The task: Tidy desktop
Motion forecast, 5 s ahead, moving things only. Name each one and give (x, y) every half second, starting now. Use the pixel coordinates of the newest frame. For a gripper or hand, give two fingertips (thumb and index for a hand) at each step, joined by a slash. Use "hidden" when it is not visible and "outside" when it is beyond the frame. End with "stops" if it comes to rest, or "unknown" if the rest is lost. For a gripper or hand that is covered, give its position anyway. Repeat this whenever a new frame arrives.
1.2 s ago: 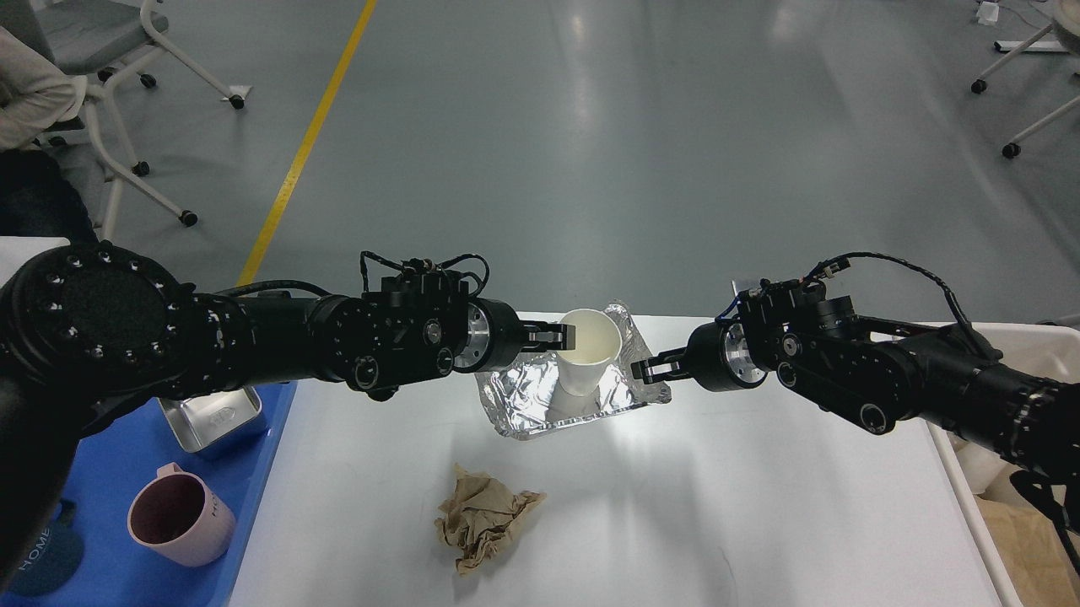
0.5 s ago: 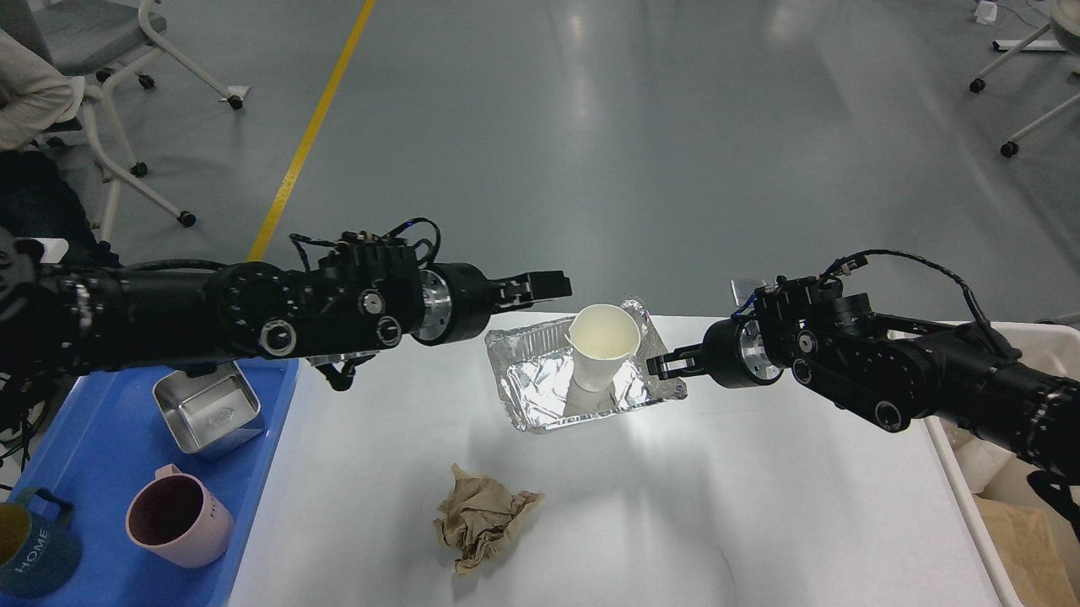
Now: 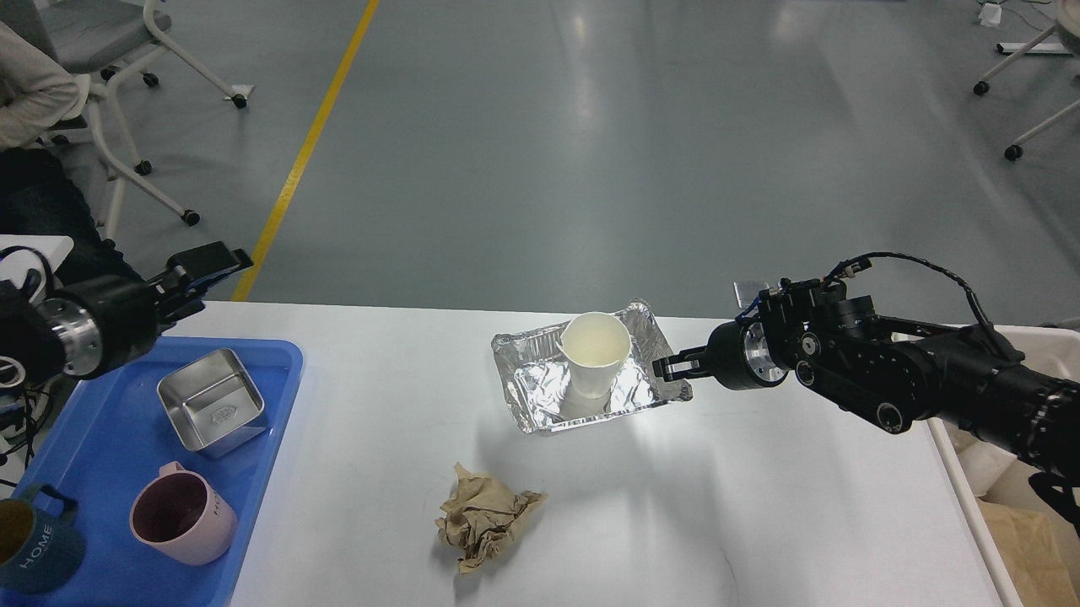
crumpled brown paper: (484, 516) (484, 516) (484, 516) (484, 516) (484, 516) (485, 515) (486, 513) (489, 511) (395, 464) (381, 376) (432, 334)
robot's left gripper: (260, 250)/(217, 288) (76, 311)/(23, 352) (67, 329)/(15, 371) (374, 357)/(323, 368) (405, 444)/(353, 443) (474, 495)/(424, 488) (501, 522)/(492, 519) (491, 520)/(490, 520) (407, 481)/(406, 481) (391, 377)/(390, 377) (436, 333)/(433, 333)

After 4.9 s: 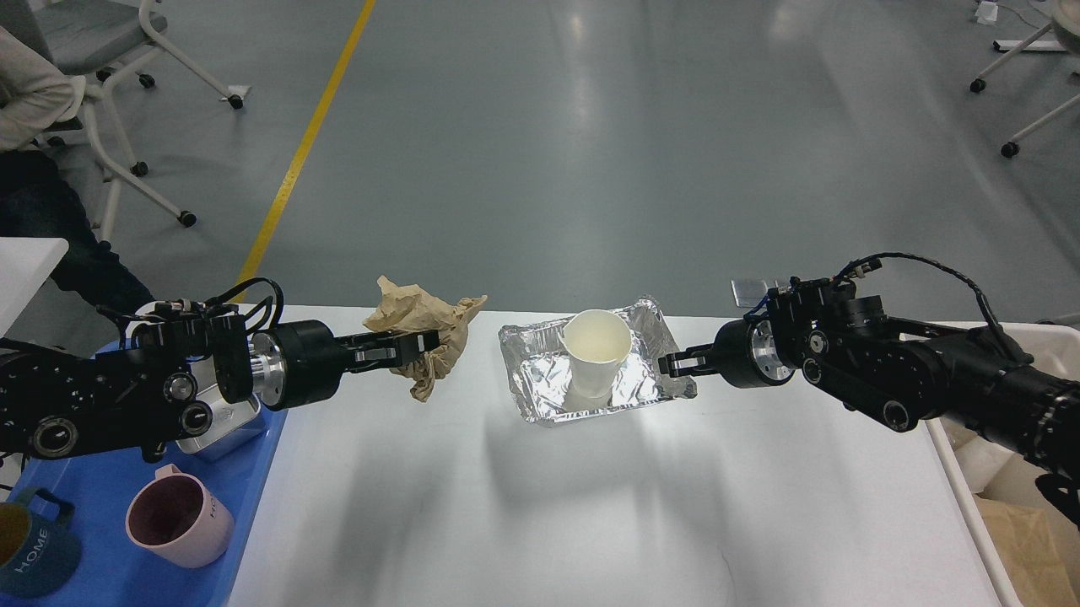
aluminium foil tray: (594, 364) (596, 363) (597, 363) (600, 360) (605, 354) (684, 302) (878, 287) (1030, 332) (1012, 469) (988, 479) hidden
white paper cup: (596, 352) (594, 351) (594, 351) (616, 352) (630, 347) (723, 299) (928, 297) (1071, 354) (1018, 494) hidden hidden
crumpled brown paper: (424, 332) (464, 339) (499, 342) (542, 362) (567, 361) (662, 294) (869, 270) (1025, 312) (992, 448) (976, 481) hidden
person's hand: outside outside outside outside outside outside (2, 194)/(13, 214) (26, 187)/(39, 204) (58, 171)/(75, 196) (72, 172)/(84, 196) (79, 171)/(83, 198)
robot's left gripper: (433, 335)/(431, 335) (471, 339)/(468, 339) (511, 341)/(503, 341) (549, 322)/(500, 330) (531, 280)/(486, 303) (363, 179)/(372, 237) (235, 249)/(297, 286) (236, 279)/(297, 313) (258, 266)/(319, 300) (272, 223)/(331, 263) (309, 236)/(370, 272)
robot's right gripper: (656, 364)/(656, 364) (654, 362)/(654, 362) (653, 361)/(653, 361) (655, 361)/(655, 361) (669, 353)/(669, 353) (722, 325)/(722, 325) (920, 306)/(920, 306) outside outside outside (878, 222)/(859, 280)

